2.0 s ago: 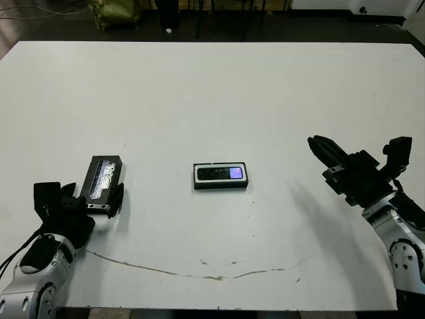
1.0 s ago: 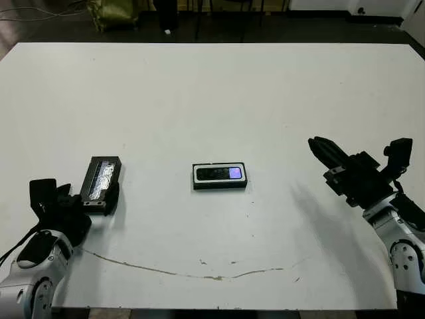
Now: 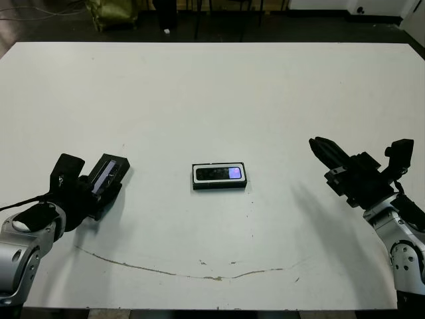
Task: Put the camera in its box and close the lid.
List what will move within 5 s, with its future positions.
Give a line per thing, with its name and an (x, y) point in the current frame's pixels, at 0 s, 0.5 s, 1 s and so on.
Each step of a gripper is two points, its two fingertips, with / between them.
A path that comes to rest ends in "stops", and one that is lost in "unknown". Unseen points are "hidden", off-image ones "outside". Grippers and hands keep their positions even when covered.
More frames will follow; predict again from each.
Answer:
black box lid: (105, 179) (130, 160) (154, 141) (175, 129) (182, 145) (188, 155) (192, 157) (200, 162) (205, 164) (207, 163) (209, 163)
left gripper: (90, 175)/(122, 184) (118, 152)/(144, 169) (147, 130)/(166, 153) (171, 115)/(185, 144) (180, 132)/(191, 161) (187, 143)/(195, 171) (190, 144)/(198, 172) (199, 148)/(205, 176) (204, 150)/(211, 178) (205, 150)/(213, 177) (206, 150)/(215, 177)

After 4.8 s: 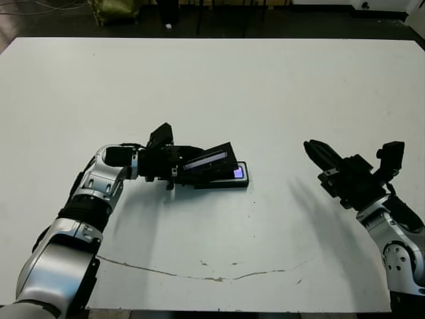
black box lid: (209, 163) (209, 163) (214, 164) (221, 166) (226, 166) (226, 167) (225, 169) (225, 169) (224, 170) stops
left gripper: (206, 150)/(214, 177) (206, 150)/(215, 177) (213, 151)/(220, 178) (220, 151)/(225, 178) (225, 151)/(228, 179) (226, 152)/(228, 180) (226, 154)/(227, 181) (226, 154)/(227, 181) (225, 156)/(226, 191) (224, 158)/(226, 201) (218, 158)/(220, 204)

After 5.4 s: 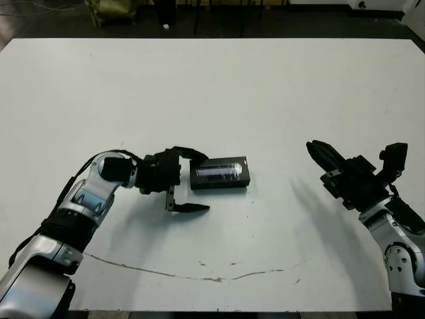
left gripper: (209, 158)/(210, 207) (203, 154)/(209, 203) (193, 144)/(208, 189) (172, 145)/(181, 191) (150, 147)/(154, 194) (141, 103)/(169, 132) (197, 121)/(208, 128) (217, 144)/(223, 146) (189, 127)/(194, 129) (161, 110)/(166, 112) (120, 98)/(125, 98)
right gripper: (307, 142)/(313, 140) (305, 143)/(312, 141) (305, 145)/(311, 142) (306, 145)/(312, 142) (307, 144)/(313, 142) (306, 146)/(312, 143) (305, 146)/(311, 143) (305, 145)/(311, 142) (307, 142)/(313, 140) (309, 140)/(315, 138) (315, 127)/(322, 124)

